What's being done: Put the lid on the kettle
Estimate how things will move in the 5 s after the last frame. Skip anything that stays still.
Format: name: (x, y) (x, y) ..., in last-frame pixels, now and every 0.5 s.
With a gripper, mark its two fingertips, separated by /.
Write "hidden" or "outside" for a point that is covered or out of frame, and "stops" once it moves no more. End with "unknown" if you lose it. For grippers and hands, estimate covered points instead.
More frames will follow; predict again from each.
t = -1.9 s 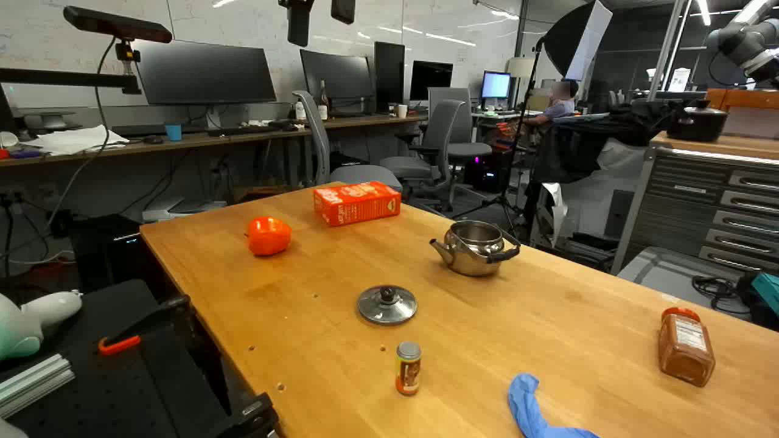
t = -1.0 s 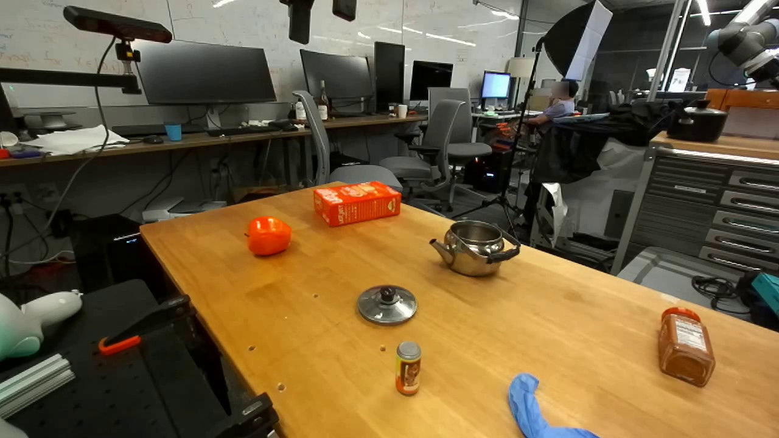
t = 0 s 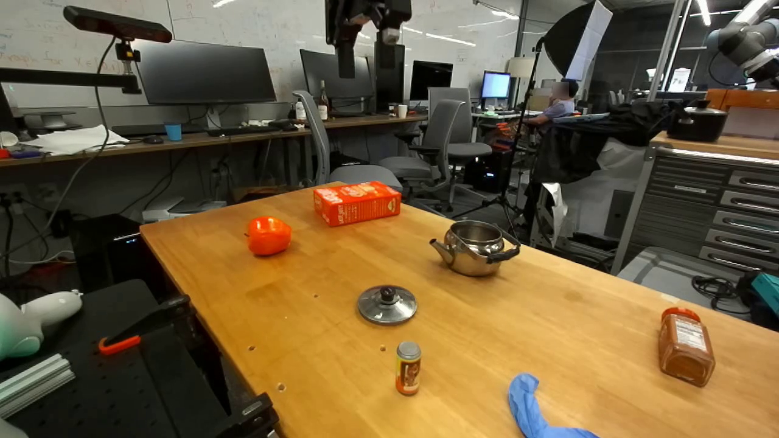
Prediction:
metal lid with black knob: (387, 304) (387, 304) (387, 304) (387, 304) (387, 304) (387, 304) (387, 304) (387, 304) (387, 304) (390, 298) (397, 280)
gripper: (388, 67)/(350, 77) (391, 109)/(355, 111) (390, 149)/(355, 144) (386, 193)/(356, 183) (400, 224)/(371, 210) (409, 250)/(381, 232) (410, 274)/(383, 252) (400, 299)/(374, 275) (391, 305)/(369, 283) (387, 297)/(380, 289) (391, 294)/(383, 286)

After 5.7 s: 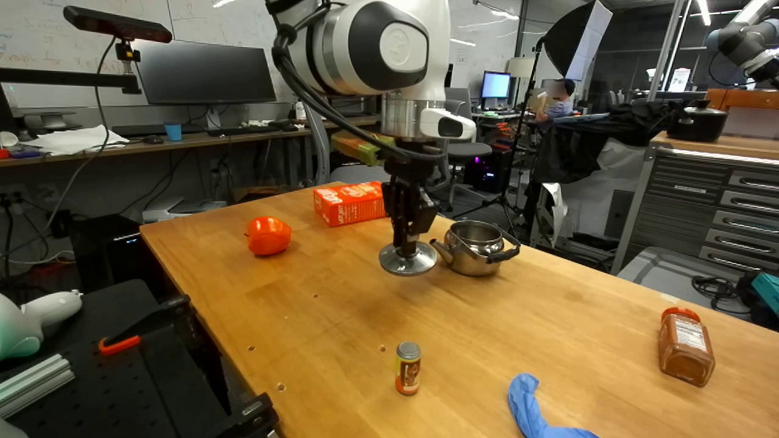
metal lid with black knob: (408, 257) (420, 225) (432, 193) (446, 185) (459, 187) (470, 195) (473, 203) (476, 210) stops
gripper: (408, 254)/(400, 248) (422, 221)/(414, 215) (433, 189)/(425, 185) (448, 177)/(441, 173) (462, 180)/(455, 176) (472, 194)/(466, 190) (477, 206)/(471, 202) stops

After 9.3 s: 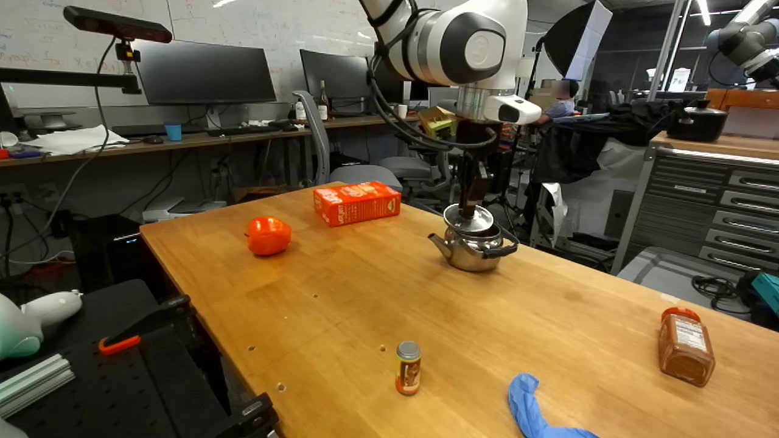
metal lid with black knob: (469, 218) (462, 228) (455, 237) (460, 239) (465, 240) stops
steel kettle with black handle: (472, 245) (464, 251) (456, 258) (460, 260) stops
gripper: (468, 216)/(464, 210) (464, 223)/(462, 218) (455, 232)/(454, 228) (464, 235)/(462, 232) (466, 232)/(459, 224) (474, 215)/(458, 203) (474, 177)/(449, 168) (470, 158)/(429, 154) (452, 152)/(399, 149) (438, 148)/(380, 146) (436, 147)/(377, 145)

